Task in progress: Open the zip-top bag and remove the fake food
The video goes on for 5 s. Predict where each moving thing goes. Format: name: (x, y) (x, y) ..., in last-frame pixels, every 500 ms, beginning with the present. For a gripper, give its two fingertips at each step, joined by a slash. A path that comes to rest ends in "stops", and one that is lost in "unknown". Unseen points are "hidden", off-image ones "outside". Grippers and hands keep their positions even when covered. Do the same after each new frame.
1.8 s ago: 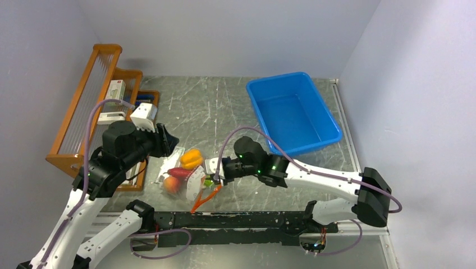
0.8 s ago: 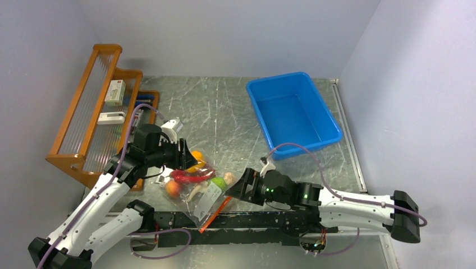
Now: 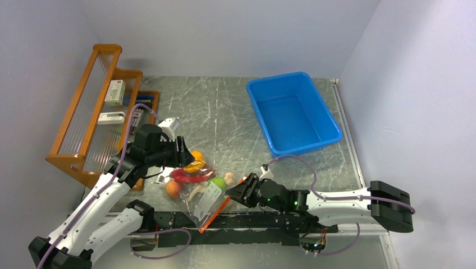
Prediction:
clear zip-top bag with orange zipper: (202, 189) (202, 189) (200, 183) (208, 168) (212, 164) (215, 164) stops
green fake fruit: (218, 184) (218, 184) (215, 179) (223, 163) (222, 159) (222, 162) stops
red fake chili pepper: (191, 176) (191, 176) (190, 176) (198, 167) (202, 164) stops
fake peach: (173, 188) (173, 188) (174, 189) (194, 184) (202, 183) stops
cream fake mushroom: (196, 192) (196, 192) (196, 191) (210, 179) (216, 175) stops
robot's left gripper: (185, 158)/(195, 158) (183, 157)/(193, 157) (181, 157)/(192, 156) (177, 156)/(189, 154) (206, 146)/(215, 146) (226, 150)/(235, 149) (234, 147)/(243, 146) (229, 150)/(237, 149) (227, 151)/(236, 151) (230, 151)/(239, 151) (233, 152)/(243, 153)
robot's right gripper: (227, 191)/(231, 195) (227, 191)/(232, 196) (225, 187)/(226, 188) (215, 132)/(216, 132) (218, 138)/(220, 138) (226, 134)/(228, 135) (228, 134)/(229, 135) (228, 135)/(229, 135) (241, 132)/(247, 134) (238, 140)/(242, 143) (236, 137)/(237, 137)

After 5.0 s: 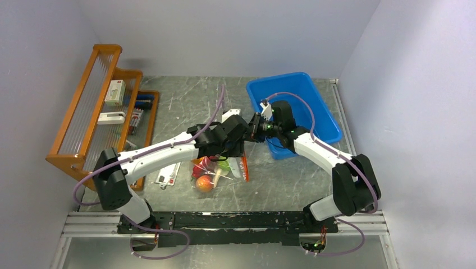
clear zip-top bag with orange zipper: (218, 162) (219, 162) (219, 162) (219, 162) (219, 162) (218, 162) (217, 162) (216, 161) (217, 160) (225, 156) (225, 155)
green fake fruit: (224, 163) (225, 162) (225, 162) (225, 162) (225, 162) (225, 162) (225, 163) (225, 163) (225, 162) (233, 155) (233, 155)
fake peach: (205, 183) (205, 183) (205, 183) (205, 182) (205, 182) (205, 182) (203, 182) (202, 182) (202, 182) (215, 180) (215, 179)
cream fake mushroom: (218, 175) (218, 175) (219, 175) (219, 175) (219, 175) (219, 175) (218, 175) (217, 175) (218, 175) (227, 172) (227, 171)
robot's left gripper: (233, 152)/(244, 153) (238, 145)/(248, 145) (238, 146)/(246, 147) (236, 144)/(247, 145) (241, 144)/(246, 145) (240, 147)/(242, 147) (230, 149)/(230, 149) (231, 147)/(231, 147) (230, 147)/(230, 147) (228, 146)/(228, 146) (233, 138)/(233, 138)
robot's right gripper: (236, 136)/(237, 137) (238, 134)/(238, 135) (238, 134)/(238, 134) (238, 133)/(239, 133) (238, 132)/(238, 133) (237, 133)/(240, 135) (243, 136)/(249, 138) (238, 157)/(246, 159) (240, 158)/(241, 158) (252, 143)/(253, 143) (251, 144)/(253, 144)

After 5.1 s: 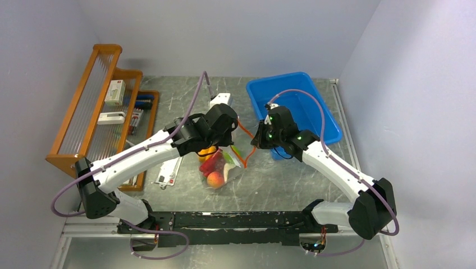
clear zip-top bag with orange zipper: (225, 155) (225, 155) (225, 156) (225, 159) (227, 159) (227, 159) (220, 162) (220, 162) (220, 162) (213, 163) (213, 163)
green fake fruit: (233, 155) (234, 156) (234, 157) (234, 160) (237, 162) (239, 164) (235, 161) (235, 161) (234, 161) (232, 168) (233, 167)
yellow fake bell pepper: (207, 151) (208, 151) (209, 151) (210, 150) (212, 149) (213, 149) (204, 149) (203, 149) (202, 149) (193, 150) (192, 151)
red fake chili pepper: (210, 161) (211, 161) (212, 161) (215, 160) (217, 160) (218, 160) (211, 158) (210, 159) (209, 160) (200, 160) (199, 160)
fake peach: (215, 179) (213, 180) (213, 180) (213, 180) (214, 179) (214, 179) (206, 179) (205, 179) (204, 179) (192, 180) (193, 181)
cream fake mushroom: (228, 171) (228, 172) (227, 172) (228, 173) (230, 174) (230, 174) (222, 173) (221, 173) (221, 174) (210, 175) (210, 175)
robot's left gripper: (231, 137)/(231, 137) (233, 138)/(233, 138) (236, 139)/(238, 140) (192, 144)/(209, 141) (201, 164)/(212, 158) (205, 158)/(205, 158) (185, 159)/(194, 155) (194, 164)/(205, 159) (199, 164)/(199, 164) (187, 163)/(187, 163) (188, 166)/(188, 166)
robot's right gripper: (252, 142)/(253, 142) (249, 132)/(254, 132) (238, 151)/(241, 151) (236, 156)/(243, 156) (235, 160)/(252, 159) (234, 159)/(245, 158) (228, 166)/(240, 164) (229, 161)/(241, 160) (228, 163)/(238, 162) stops

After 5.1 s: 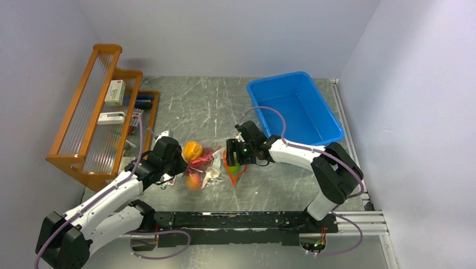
green fake fruit: (234, 166) (238, 158) (250, 138) (285, 116) (287, 147) (286, 134) (268, 118) (265, 117) stops
robot's left gripper: (188, 165)/(188, 165) (187, 165)/(187, 165) (187, 165)/(187, 165) (180, 165)/(192, 159) (176, 158)/(188, 151) (171, 159)/(189, 151) (167, 159)/(183, 149) (166, 163)/(183, 153) (168, 165)/(186, 155) stops
robot's right gripper: (225, 165)/(239, 164) (230, 159)/(241, 158) (247, 140)/(260, 139) (284, 114)/(296, 117) (284, 145)/(296, 148) (283, 133)/(295, 136) (261, 115)/(272, 118) (259, 113)/(274, 118) (263, 111)/(274, 113) (244, 150)/(249, 150) (240, 159)/(244, 159)

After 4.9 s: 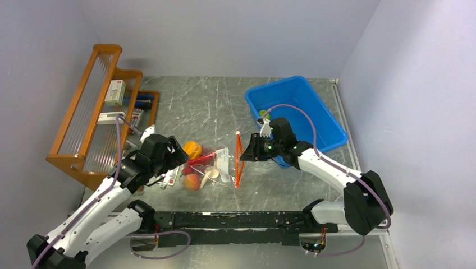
robot's left gripper: (169, 165)/(187, 155) (173, 165)/(191, 156) (176, 167)/(193, 158) (175, 165)/(192, 156) (179, 168)/(190, 163) (184, 172)/(184, 172) stops
robot's right gripper: (241, 158)/(245, 158) (234, 159)/(238, 159) (221, 161)/(226, 161) (221, 164)/(230, 164) (222, 165)/(230, 164) (219, 163)/(227, 161) (212, 167)/(223, 162) (214, 166)/(222, 160) (219, 170)/(226, 166) (211, 166)/(222, 161) (216, 167)/(222, 165)

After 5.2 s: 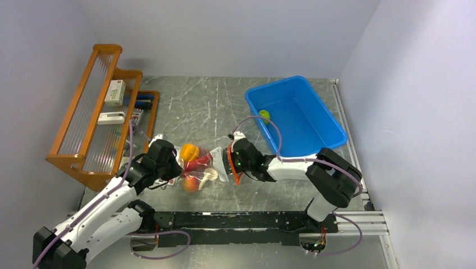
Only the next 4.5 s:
robot's left gripper: (183, 170)/(183, 170) (188, 167)/(188, 167) (190, 160)/(190, 160) (181, 159)/(190, 159) (174, 155)/(192, 155) (183, 157)/(192, 159) (188, 157)/(188, 157) stops

